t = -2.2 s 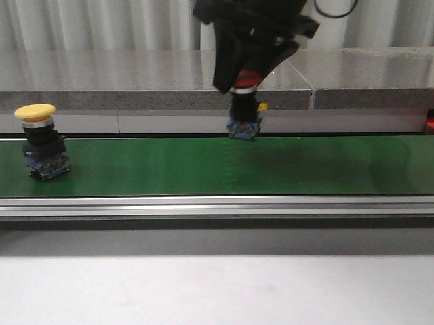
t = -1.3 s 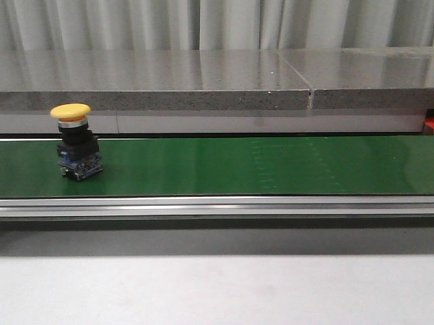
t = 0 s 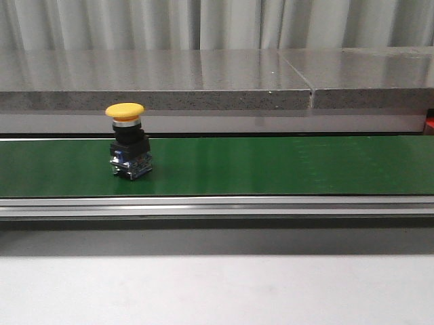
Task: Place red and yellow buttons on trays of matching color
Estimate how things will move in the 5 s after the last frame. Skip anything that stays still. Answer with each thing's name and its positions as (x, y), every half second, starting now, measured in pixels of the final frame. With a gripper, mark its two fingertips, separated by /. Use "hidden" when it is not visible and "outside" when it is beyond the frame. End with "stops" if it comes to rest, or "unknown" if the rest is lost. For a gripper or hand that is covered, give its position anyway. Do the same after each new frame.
yellow push button: (129, 141) (148, 141) (169, 141) (188, 141) (208, 140) (229, 140) (249, 140) (279, 111) (316, 64) (412, 41) hidden
robot's right gripper: outside outside outside outside outside (288, 45)/(329, 50) (243, 108)/(278, 107) (249, 121)/(269, 118) (297, 43)/(323, 45) outside outside

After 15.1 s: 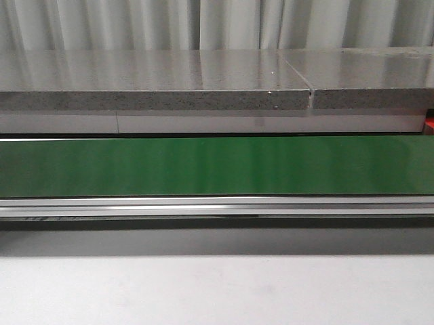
yellow push button with yellow tab: hidden hidden (4, 141) (21, 140) (41, 140) (60, 139) (79, 139) (100, 139) (122, 139) (142, 139) (162, 139)

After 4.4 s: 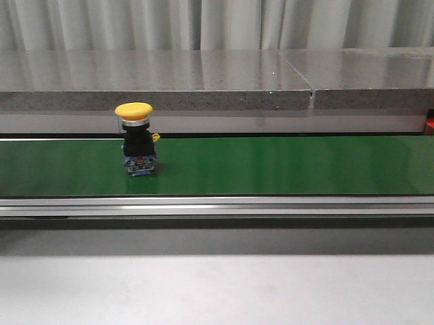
yellow push button with yellow tab: (138, 139) (158, 139) (178, 139) (199, 138) (219, 138) (235, 138) (271, 118) (338, 69) hidden hidden hidden
red push button: hidden hidden (4, 135) (17, 135) (35, 135) (55, 134) (75, 134) (94, 134) (112, 134) (131, 134) (150, 134)
robot's right gripper: outside outside outside (265, 2)/(316, 4) (229, 70)/(275, 64) (223, 132)/(263, 120) (234, 113)/(259, 109) (358, 50)/(388, 49) outside outside outside

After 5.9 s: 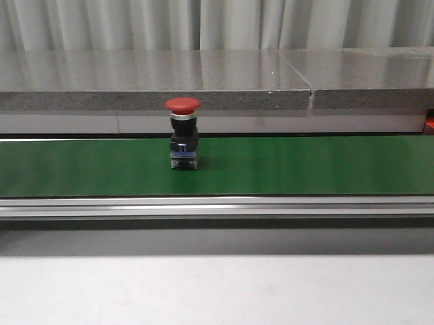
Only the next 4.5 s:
red push button: (184, 133) (203, 133) (223, 133) (244, 133) (263, 133) (282, 132) (301, 132) (313, 132) hidden hidden
robot's right gripper: outside outside outside outside outside (374, 56)/(421, 56) (315, 104)/(348, 103) (303, 120)/(320, 120) (371, 58)/(395, 63) outside

